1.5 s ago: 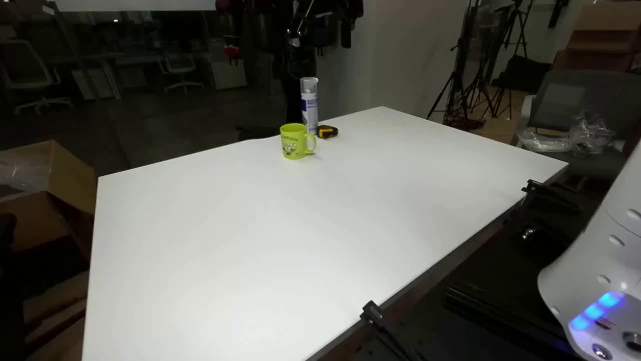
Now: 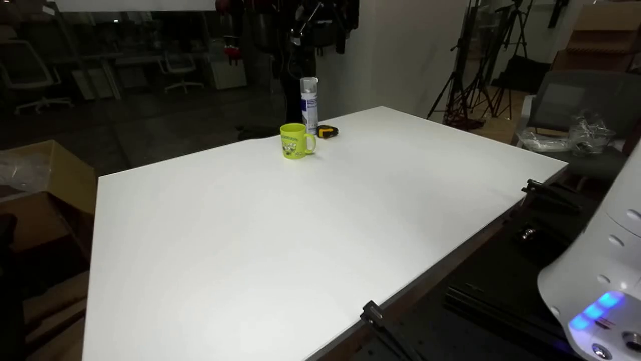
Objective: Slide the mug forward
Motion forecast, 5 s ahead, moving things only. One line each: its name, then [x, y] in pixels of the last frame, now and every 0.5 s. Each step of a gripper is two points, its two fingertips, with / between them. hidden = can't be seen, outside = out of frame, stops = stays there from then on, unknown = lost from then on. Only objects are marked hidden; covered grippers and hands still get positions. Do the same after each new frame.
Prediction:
gripper: [337, 53]/[301, 57] [343, 72]/[311, 74] [341, 76]/[310, 78] [351, 98]/[323, 102] [346, 105]/[320, 109] [330, 114]/[305, 119] [324, 116]/[301, 122] [323, 123]/[300, 129] [319, 132]/[304, 136] [308, 134]/[304, 135] [305, 135]/[303, 135]

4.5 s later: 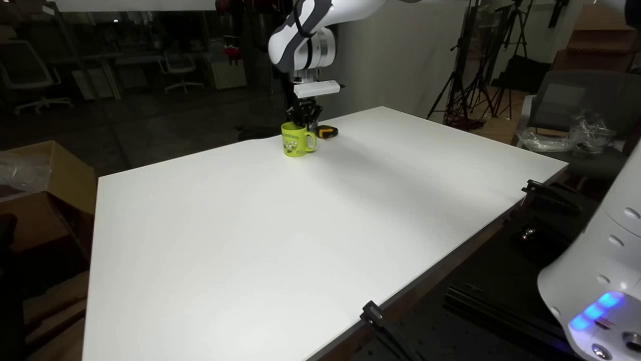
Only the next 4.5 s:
lime green mug: [296, 139] [295, 139] [288, 145] [281, 151] [282, 165] [283, 179] [295, 194] [317, 211] [321, 209] [323, 207]
gripper: [307, 134]/[304, 135] [305, 135]/[303, 135] [303, 135]/[301, 136] [292, 145]/[290, 146] [293, 154]/[290, 154] [297, 170]/[294, 170] [311, 195]/[308, 195] [349, 208]/[330, 206] [361, 182]/[325, 175] [343, 163]/[305, 153]

